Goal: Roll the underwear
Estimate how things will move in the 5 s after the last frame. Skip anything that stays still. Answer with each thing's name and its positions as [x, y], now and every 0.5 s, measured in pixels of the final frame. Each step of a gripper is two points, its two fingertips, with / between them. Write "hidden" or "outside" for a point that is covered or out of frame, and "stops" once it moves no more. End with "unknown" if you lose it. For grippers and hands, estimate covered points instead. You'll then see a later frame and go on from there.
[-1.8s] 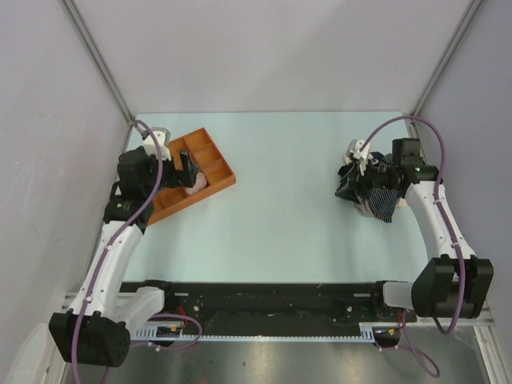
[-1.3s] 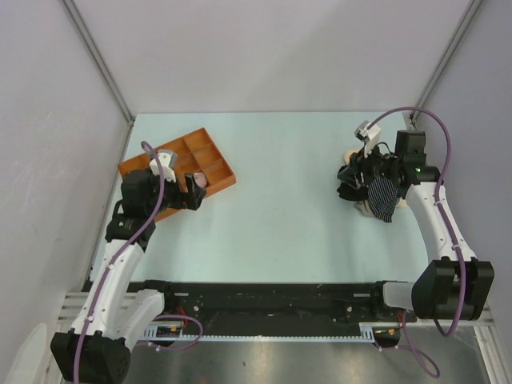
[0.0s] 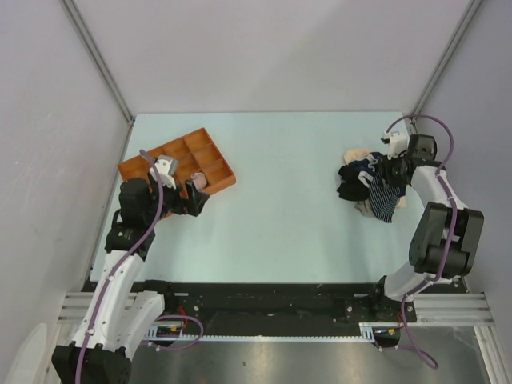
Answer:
navy striped underwear: [384, 193] [385, 190] [385, 188] [347, 153] [314, 244] [310, 255] [310, 255] [311, 255] [311, 254] [308, 246] [303, 236]
robot's left gripper: [184, 188]/[208, 194] [184, 187]/[208, 194] [184, 187]/[208, 194] [180, 186]/[205, 192] [187, 187]/[210, 194] [262, 230]/[275, 251] [314, 259]/[329, 277] [303, 264]/[314, 277] [296, 266]/[296, 266] [295, 240]/[295, 240] [292, 230]/[292, 230]
robot's right gripper: [381, 183]/[392, 180] [389, 180]/[404, 177] [390, 176]/[390, 176] [350, 138]/[350, 138] [318, 193]/[324, 187] [325, 223]/[326, 213] [340, 211]/[342, 202] [340, 212]/[342, 203] [333, 226]/[333, 215] [307, 243]/[302, 225] [297, 231]/[295, 214]

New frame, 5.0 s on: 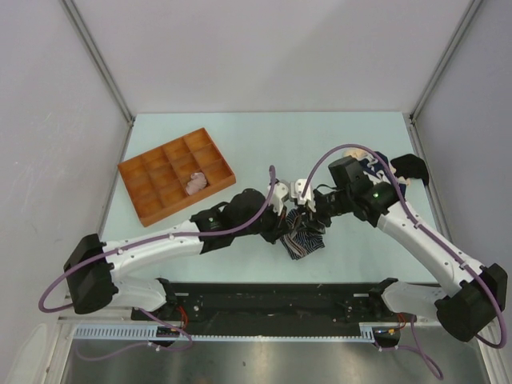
navy striped underwear: [303, 235] [301, 233] [302, 226] [299, 220] [293, 231] [296, 235] [295, 221] [291, 218] [291, 218] [284, 212] [276, 239]
robot's left gripper: [291, 230]/[291, 230] [285, 223]/[293, 231] [281, 226]/[290, 232] [274, 221]/[274, 221] [253, 224]/[253, 224] [271, 214]/[271, 214] [263, 188]/[263, 188] [261, 186]/[261, 186] [261, 185]/[261, 185] [238, 179]/[238, 179] [229, 208]/[229, 208]
robot's right gripper: [296, 230]/[295, 214] [296, 211]/[296, 211] [297, 204]/[297, 204] [300, 202]/[300, 202] [322, 214]/[322, 214] [323, 197]/[325, 191] [322, 195]/[327, 182] [323, 219]/[329, 205] [327, 213]/[327, 213] [328, 210]/[328, 210] [336, 216]/[336, 216]

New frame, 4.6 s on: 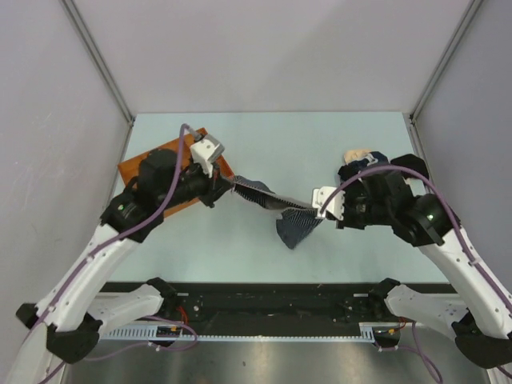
navy striped underwear: [282, 211] [275, 244] [277, 226] [277, 224] [277, 224] [273, 224] [273, 224] [277, 224] [275, 224] [270, 224] [266, 225]
robot's left gripper: [234, 183]/[234, 183] [232, 206]/[232, 206] [221, 179]/[238, 181] [217, 180]/[235, 188] [237, 216]/[253, 224] [233, 216]/[249, 223] [229, 217]/[246, 225] stops
robot's right gripper: [332, 212]/[332, 212] [334, 210]/[334, 210] [313, 185]/[318, 178] [317, 245]/[314, 233] [322, 248]/[318, 238] [295, 235]/[291, 228] [308, 211]/[309, 198] [327, 227]/[331, 216] [324, 232]/[328, 225] [289, 224]/[291, 218] [299, 220]/[302, 212]

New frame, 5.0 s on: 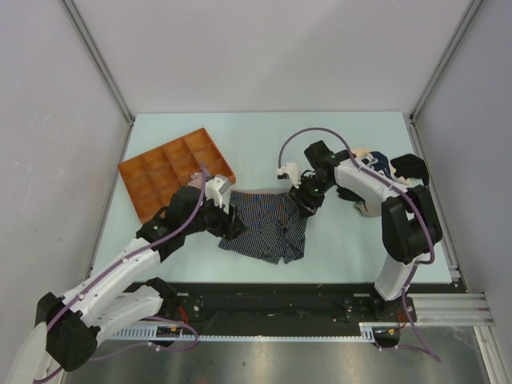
navy striped underwear: [266, 225] [267, 225] [267, 225] [270, 225] [276, 224] [278, 224] [278, 224] [275, 233] [275, 240] stops
robot's left gripper: [232, 219]/[248, 228] [230, 220]/[246, 228] [221, 214]/[239, 223] [222, 216]/[240, 225] [226, 222]/[244, 228] [219, 238]/[237, 238] [217, 235]/[235, 234] [226, 239]/[226, 239] [205, 233]/[218, 231] [186, 205]/[213, 207] [182, 207]/[208, 210]
robot's right gripper: [300, 218]/[303, 210] [285, 232]/[287, 221] [281, 229]/[283, 224] [311, 228]/[311, 228] [342, 252]/[345, 239] [327, 241]/[327, 229] [329, 248]/[327, 235] [325, 251]/[324, 250] [317, 271]/[311, 259] [252, 212]/[254, 199] [239, 207]/[242, 197]

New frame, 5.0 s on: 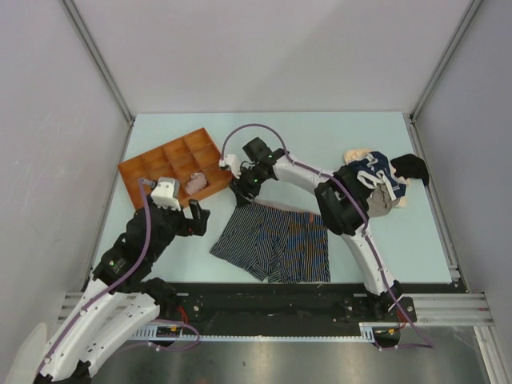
navy striped underwear: [276, 242] [278, 236] [285, 221] [290, 212] [291, 208] [292, 206] [292, 206] [293, 205] [297, 205] [301, 216] [306, 220]
robot's left gripper: [182, 207]/[208, 210] [186, 207]/[212, 212] [221, 203]/[240, 209] [244, 176]/[257, 180] [245, 168]/[256, 172] [247, 165]/[256, 168] [249, 169]/[253, 170] [251, 169]/[251, 169] [260, 176]/[260, 176] [269, 204]/[269, 204] [280, 231]/[280, 231]
robot's right gripper: [239, 206]/[242, 196] [245, 194]/[245, 194] [285, 167]/[285, 167] [297, 161]/[297, 161] [304, 158]/[304, 158] [305, 156]/[305, 156] [305, 156]/[305, 156] [307, 151]/[307, 151] [317, 155]/[317, 155] [329, 182]/[329, 182] [334, 202]/[334, 202]

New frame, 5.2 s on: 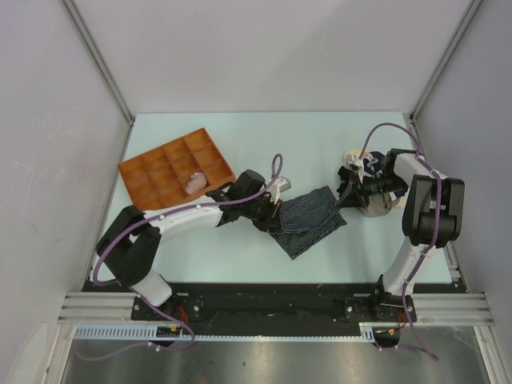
robot's left gripper: [283, 232]/[283, 232] [284, 236]/[284, 236] [286, 244]/[286, 244] [288, 249]/[288, 249] [292, 249]/[292, 249] [293, 251]/[295, 252] [291, 239]/[298, 245] [269, 219]/[282, 241] [277, 233]/[285, 259] [283, 246]/[286, 274] [287, 252]/[287, 276]
robot's right gripper: [336, 205]/[336, 205] [335, 204]/[335, 204] [337, 207]/[337, 206] [339, 209]/[339, 207] [339, 209]/[339, 208] [340, 211]/[341, 207] [347, 212]/[347, 201] [343, 228]/[336, 211] [344, 231]/[337, 218] [341, 224]/[340, 223] [345, 241]/[344, 240]

